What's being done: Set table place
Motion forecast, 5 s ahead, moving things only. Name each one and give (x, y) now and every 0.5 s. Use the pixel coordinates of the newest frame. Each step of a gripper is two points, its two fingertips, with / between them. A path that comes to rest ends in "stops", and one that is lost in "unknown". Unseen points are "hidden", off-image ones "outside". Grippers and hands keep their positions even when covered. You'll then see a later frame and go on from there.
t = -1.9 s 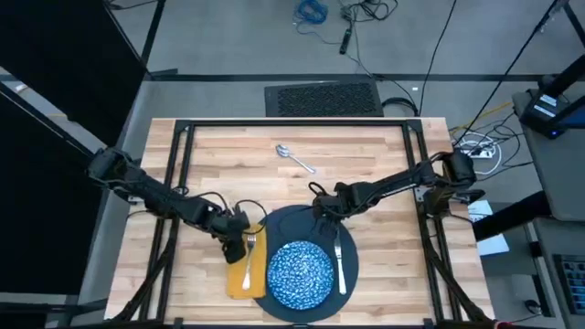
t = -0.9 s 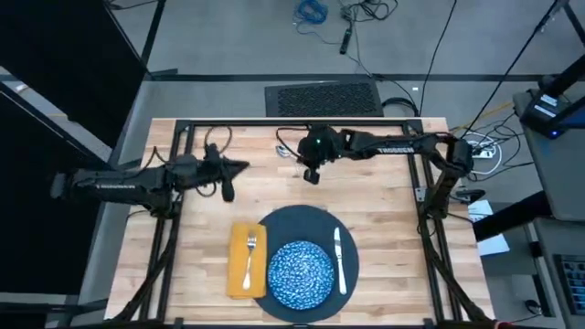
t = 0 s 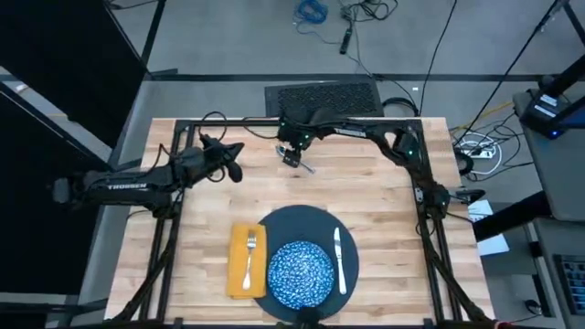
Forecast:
silver spoon: (295, 159) (295, 159) (295, 159) (295, 159) (295, 159) (295, 160) (318, 160) (341, 160) hidden hidden (361, 257)
right gripper: (294, 160)/(300, 151) (293, 161)/(299, 152) (294, 162)/(300, 154) (296, 164)/(302, 157) (297, 164)/(301, 158) (297, 163)/(300, 160) (320, 164)/(323, 161) (352, 177)/(355, 174) (386, 233)/(389, 230) (370, 259)/(373, 256) (362, 259)/(365, 257)

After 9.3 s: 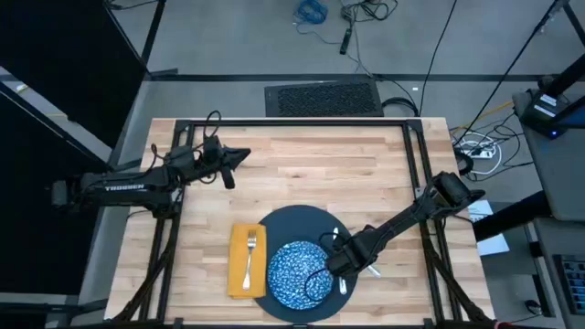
right gripper: (361, 261)/(364, 258) (361, 261)/(364, 257) (357, 261)/(360, 258) (353, 263)/(358, 261) (352, 263)/(356, 262) (351, 263)/(356, 261) (350, 262)/(356, 260) (347, 260)/(356, 257) (343, 257)/(356, 253) (342, 246)/(353, 242) (362, 219)/(368, 212)

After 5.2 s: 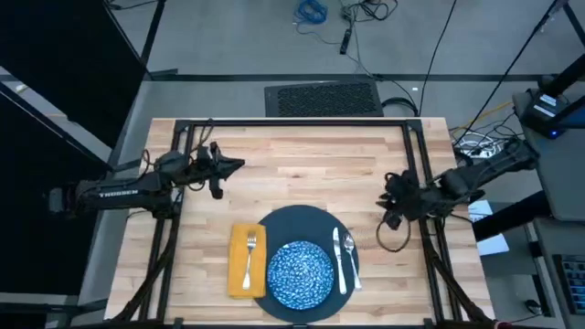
left gripper: (245, 162)/(245, 160) (234, 147)/(233, 145) (218, 144)/(218, 142) (214, 162)/(214, 160) (228, 173)/(228, 171) (227, 174)/(227, 172) (227, 175)/(227, 174) (228, 178)/(228, 176) stops
right gripper: (376, 204)/(379, 196) (356, 194)/(355, 186) (356, 175)/(355, 167) (359, 190)/(358, 183) (356, 193)/(355, 186) (360, 196)/(359, 188) (364, 198)/(363, 191) stops

